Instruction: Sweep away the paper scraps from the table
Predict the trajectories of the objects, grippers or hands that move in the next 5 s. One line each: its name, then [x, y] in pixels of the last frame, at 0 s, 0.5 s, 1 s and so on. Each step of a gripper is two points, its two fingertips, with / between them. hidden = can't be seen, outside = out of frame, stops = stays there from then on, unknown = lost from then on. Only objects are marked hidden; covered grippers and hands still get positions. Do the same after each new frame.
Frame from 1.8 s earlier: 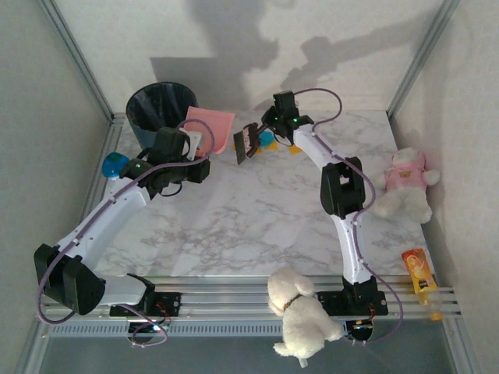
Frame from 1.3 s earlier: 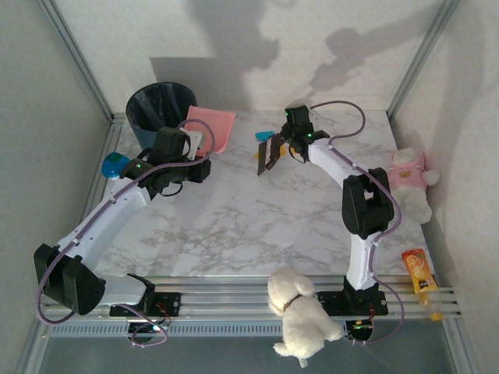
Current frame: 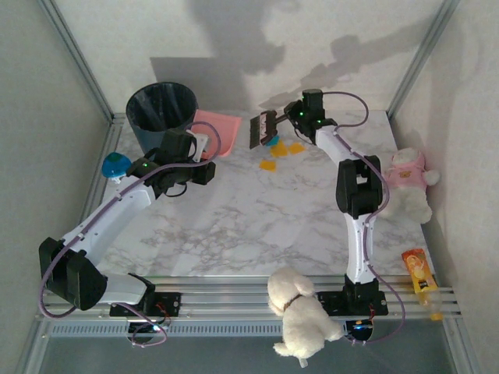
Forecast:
pink dustpan: [213, 136] [216, 139] [219, 141] [224, 149] [235, 178] [246, 198] [250, 203] [252, 203] [254, 202] [255, 198] [253, 195]
brown hand brush: [267, 127] [274, 133] [285, 148] [284, 157] [295, 146] [314, 135] [321, 135] [318, 138] [307, 146] [293, 157] [283, 165]
blue paper scrap: [271, 139] [271, 140] [278, 155] [280, 164] [281, 165] [281, 165] [281, 165] [281, 165] [281, 165] [279, 166] [269, 174]
orange paper scrap: [267, 165] [267, 165] [268, 173] [269, 177] [269, 178] [269, 178] [269, 178] [269, 178] [269, 178] [269, 178] [263, 186]
orange paper scrap: [278, 150] [278, 150] [286, 163] [291, 171] [292, 172] [292, 172] [292, 172] [292, 172] [292, 172] [290, 174] [281, 183]
orange paper scrap: [296, 148] [296, 148] [298, 149] [298, 150] [298, 150] [298, 150] [298, 150] [298, 150] [293, 151] [277, 157] [266, 166]
robot's left gripper: [206, 167]/[212, 168] [208, 169]/[214, 171] [210, 171]/[216, 172] [213, 177]/[219, 178] [217, 202]/[223, 204] [224, 218]/[229, 221] [226, 218]/[231, 221] [228, 217]/[233, 221] [231, 215]/[235, 219] [232, 211]/[236, 214] [230, 209]/[234, 212]
robot's right gripper: [288, 109]/[291, 114] [297, 118]/[300, 123] [308, 133]/[311, 138] [308, 140]/[311, 145] [306, 121]/[311, 125] [324, 104]/[331, 105] [321, 110]/[327, 110] [312, 113]/[318, 112] [297, 125]/[303, 123] [282, 136]/[288, 134] [273, 144]/[279, 142]

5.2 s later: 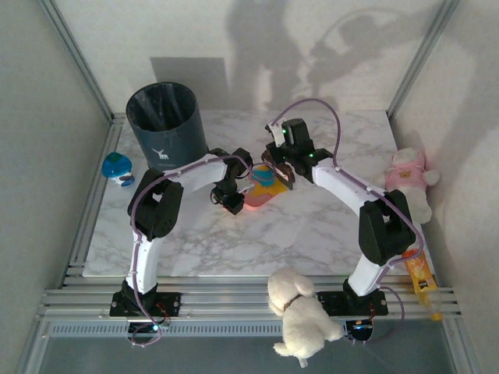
pink dustpan: [253, 195] [253, 195] [253, 195] [253, 195] [254, 193] [255, 182] [256, 172] [256, 150] [244, 114] [215, 90] [189, 82]
brown hand brush: [280, 168] [274, 175] [273, 175] [271, 176] [274, 177] [289, 179] [305, 181] [315, 183] [315, 185] stops
blue paper scrap: [264, 178] [256, 185] [256, 185] [256, 186] [256, 184] [256, 174] [256, 164] [255, 142] [243, 112] [213, 95] [188, 87]
orange paper scrap: [259, 189] [255, 199] [255, 199] [254, 200] [254, 198] [255, 189] [256, 179] [256, 159] [246, 124] [232, 104] hidden
orange paper scrap: [277, 187] [268, 193] [267, 194] [267, 195] [266, 193] [268, 182] [270, 171] [270, 148] [256, 108] [219, 79] [193, 72]
orange paper scrap: [262, 170] [258, 178] [258, 178] [258, 179] [257, 178] [256, 168] [254, 158] [252, 137] [239, 103] [221, 88] hidden
robot's left gripper: [230, 209]/[234, 212] [230, 209]/[234, 213] [230, 211]/[235, 214] [230, 211]/[234, 214] [230, 211]/[234, 215] [230, 212]/[235, 215] [234, 199]/[239, 203] [238, 174]/[243, 177] [233, 145]/[238, 147] [213, 118]/[217, 118] [200, 114]/[202, 111]
robot's right gripper: [271, 146]/[276, 144] [267, 152]/[273, 150] [278, 147]/[285, 146] [272, 152]/[278, 151] [268, 153]/[274, 152] [282, 150]/[288, 150] [308, 152]/[315, 152] [319, 157]/[326, 158] stops

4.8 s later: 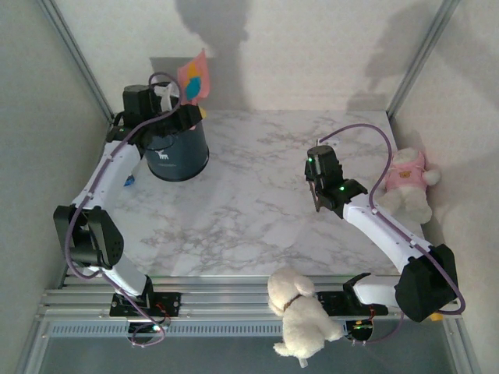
pink dustpan: [193, 83] [183, 80] [176, 76] [171, 77] [172, 77] [182, 77] [188, 81] [172, 73] [178, 70] [189, 68] [227, 87]
blue paper scrap: [193, 88] [182, 86] [169, 89] [163, 91] hidden hidden hidden hidden hidden hidden hidden
orange paper scrap: hidden hidden hidden hidden hidden [175, 89] [191, 97] hidden hidden hidden hidden
orange paper scrap: [193, 72] hidden hidden [166, 87] [167, 85] [178, 84] [193, 95] hidden hidden hidden hidden
robot's left gripper: [202, 116]/[205, 114] [198, 110]/[199, 106] [195, 102]/[194, 97] [193, 101]/[189, 96] [193, 104]/[190, 99] [197, 106]/[200, 102] [206, 122]/[209, 119] [195, 102]/[193, 98] [188, 90]/[183, 87] [203, 95]/[202, 91] [236, 122]/[241, 120]

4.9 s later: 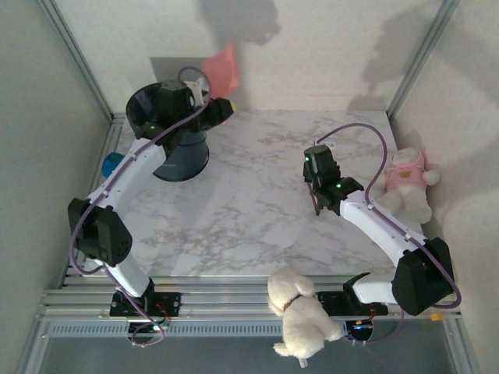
pink dustpan: [221, 76] [252, 132] [267, 166] [270, 185] [271, 188] [270, 187] [267, 186] [265, 185] stops
brown hand brush: [315, 190] [317, 191] [318, 191] [319, 190] [320, 190] [320, 186] [305, 181] [290, 176] [281, 174] [279, 177] [279, 179]
robot's left gripper: [231, 110]/[235, 108] [245, 165]/[251, 166] [245, 186]/[250, 190] [248, 199]/[252, 203] [245, 201]/[252, 207] [242, 198]/[251, 206] [228, 175]/[239, 181] [210, 167]/[223, 170] [206, 169]/[219, 171] [204, 171]/[218, 173] [203, 171]/[216, 173]
robot's right gripper: [316, 163]/[323, 164] [317, 164]/[324, 165] [320, 163]/[327, 164] [321, 163]/[328, 164] [322, 163]/[329, 164] [321, 159]/[328, 160] [302, 148]/[309, 147] [281, 155]/[287, 152] [269, 167]/[274, 163] [261, 180]/[269, 172] [259, 190]/[268, 179]

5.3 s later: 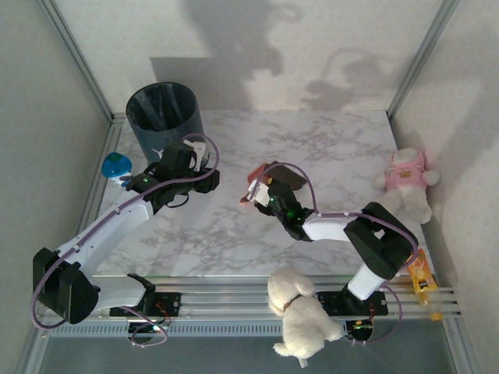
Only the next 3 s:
robot's left gripper: [202, 173]/[216, 175] [199, 174]/[213, 176] [178, 174]/[193, 175] [144, 176]/[160, 173] [132, 182]/[151, 177] [137, 179]/[155, 175] [143, 179]/[161, 177]
robot's right gripper: [260, 195]/[269, 182] [262, 203]/[272, 187] [264, 191]/[278, 177] [299, 173]/[319, 168] [327, 173]/[348, 174] [333, 183]/[354, 186] [333, 179]/[353, 181]

